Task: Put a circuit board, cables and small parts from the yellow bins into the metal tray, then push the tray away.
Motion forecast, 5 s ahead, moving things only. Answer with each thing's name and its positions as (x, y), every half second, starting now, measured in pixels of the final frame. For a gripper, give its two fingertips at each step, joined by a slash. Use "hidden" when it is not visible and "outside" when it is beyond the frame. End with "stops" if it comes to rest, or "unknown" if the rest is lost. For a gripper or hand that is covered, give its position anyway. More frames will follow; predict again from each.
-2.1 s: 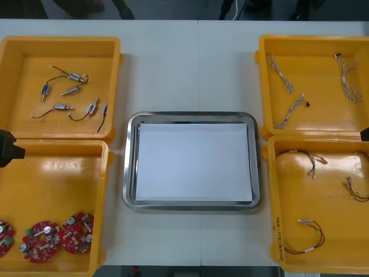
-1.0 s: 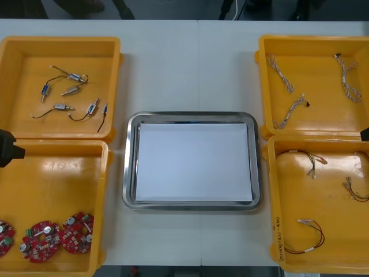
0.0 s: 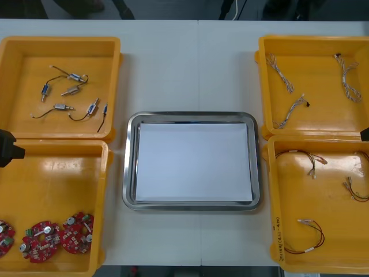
robot's left gripper: (21, 155)/outside (21, 155)/outside (21, 155)/outside (21, 155)/outside (21, 155)/outside (21, 156)/outside (19, 162)/outside (8, 182)/outside (5, 195)/outside outside (2, 216)/outside
robot's right gripper: (361, 138)/outside (361, 138)/outside (361, 138)/outside (361, 138)/outside (361, 138)/outside (360, 139)/outside (349, 156)/outside (329, 183)/(351, 185) (326, 195)/(348, 197) (308, 197)/(328, 201) (295, 207)/(314, 210)

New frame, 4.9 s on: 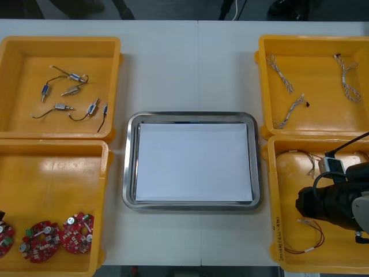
round red circuit board: (1, 238) (1, 238) (1, 238) (1, 238) (1, 238) (1, 238) (1, 237) (2, 233) (2, 228) (6, 220) (21, 202)
red, black and yellow cable: (308, 238) (308, 238) (308, 238) (308, 238) (308, 238) (308, 238) (308, 237) (309, 235) (310, 232) (311, 228) (316, 214)
robot's left gripper: (1, 215)/outside (5, 220)/outside (8, 226)/outside (10, 229)/outside (11, 232)/outside (11, 235)/outside (11, 233)/outside (7, 232)/(2, 228) (5, 228)/outside (14, 207)/(8, 203) (34, 191)/(29, 188)
robot's right gripper: (297, 205)/(316, 208) (293, 213)/(312, 216) (294, 221)/(313, 224) (294, 220)/(313, 223) (295, 220)/(312, 222) (293, 221)/(312, 224) (296, 222)/(315, 226) (303, 223)/(305, 223) (305, 219)/(307, 219) (307, 211)/(309, 211) (320, 194)/(321, 194)

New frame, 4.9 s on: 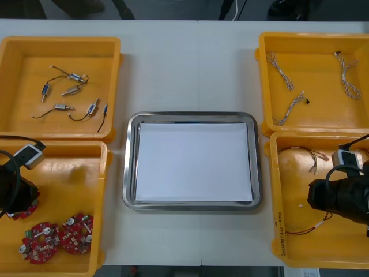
red, black and yellow cable: (314, 218) (323, 201) (325, 195) stops
robot's left gripper: (32, 191)/(28, 188) (35, 193)/(30, 189) (36, 201)/(21, 191) (31, 198)/(16, 188) (15, 189)/outside (4, 183)/outside (16, 181)/outside (32, 173)/(13, 183) (25, 188)/(6, 200) (34, 191)/(15, 202) (37, 194)/(19, 204)
robot's right gripper: (314, 199)/(316, 199) (331, 186)/(333, 186) (335, 178)/(336, 178) (333, 177)/(338, 178) (329, 174)/(350, 179) (348, 167)/(368, 178) (338, 176)/(355, 190) (332, 183)/(347, 198) (328, 197)/(343, 212) (326, 196)/(340, 212) (322, 200)/(336, 215)

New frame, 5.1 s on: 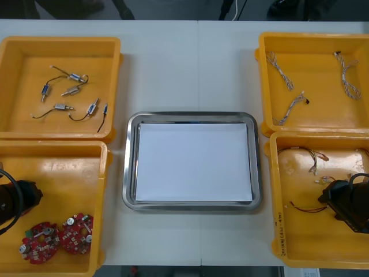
round red circuit board: (17, 199) (17, 199) (19, 197) (7, 200) (13, 186) (32, 160) (70, 147) (102, 145) (128, 151) (153, 158) (159, 171)
red, black and yellow cable: (323, 195) (323, 195) (323, 195) (326, 201) (338, 191) (358, 171) (364, 154) (355, 151) (336, 155) (314, 159) (307, 166)
robot's left gripper: (38, 194)/(20, 204) (35, 198)/(24, 204) (32, 202)/(29, 203) (22, 209)/(20, 211) (12, 195)/(9, 196) (35, 171)/(32, 171) (76, 160)/(73, 160) (110, 163)/(107, 162) (140, 161)/(137, 160) (161, 174)/(158, 173) (164, 186)/(162, 185)
robot's right gripper: (320, 201)/(335, 216) (322, 199)/(336, 214) (323, 200)/(335, 213) (329, 206)/(330, 207) (359, 201)/(360, 202) outside outside outside (346, 143)/(347, 142) (322, 148)/(322, 148) (309, 155)/(310, 154)

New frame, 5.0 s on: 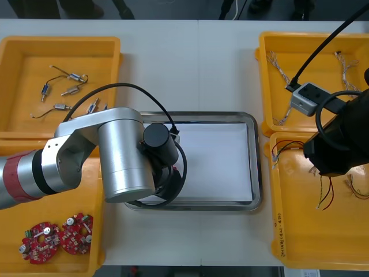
red, black and yellow cable: (307, 166) (307, 166) (307, 166) (307, 165) (296, 163) (275, 162) (255, 161) (237, 164) (224, 173) (223, 178) (222, 183)
robot's left gripper: (164, 186)/(162, 185) (167, 188)/(165, 187) (165, 192)/(163, 191) (172, 193)/(154, 186) (166, 184)/(147, 178) (144, 147)/(123, 147) (108, 110)/(87, 110) (61, 104)/(39, 104) (45, 95)/(23, 94) (48, 93)/(30, 87) (49, 100)/(36, 89)
robot's right gripper: (309, 155)/(310, 154) (308, 155)/(309, 155) (308, 155)/(309, 155) (308, 154)/(308, 154) (298, 152)/(298, 151) (263, 153)/(263, 152) (236, 155)/(236, 154) (233, 156)/(233, 156) (220, 165)/(220, 164) (217, 173)/(217, 173) (217, 177)/(218, 176)

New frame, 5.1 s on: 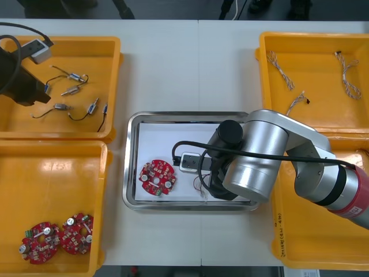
small metal solenoid with black wire: (56, 110) (56, 110) (56, 110) (57, 110) (58, 110) (58, 111) (48, 111) (42, 103) (37, 96) (48, 99) (81, 111)
robot's left gripper: (49, 101)/(36, 90) (63, 105)/(51, 94) (70, 112)/(59, 101) (69, 115)/(59, 104) (68, 113)/(62, 106) (66, 113)/(63, 110) (53, 112)/(50, 109) (48, 105)/(44, 103) (37, 104)/(32, 102) (44, 92)/(38, 90) (77, 107)/(71, 106)
robot's right gripper: (218, 177)/(218, 175) (218, 184)/(221, 165) (224, 181)/(229, 161) (223, 143)/(234, 124) (268, 109)/(282, 92) (308, 82)/(327, 72) (340, 68)/(363, 63) (347, 76)/outside (338, 63)/(360, 62) (315, 70)/(335, 73) (310, 83)/(327, 92)

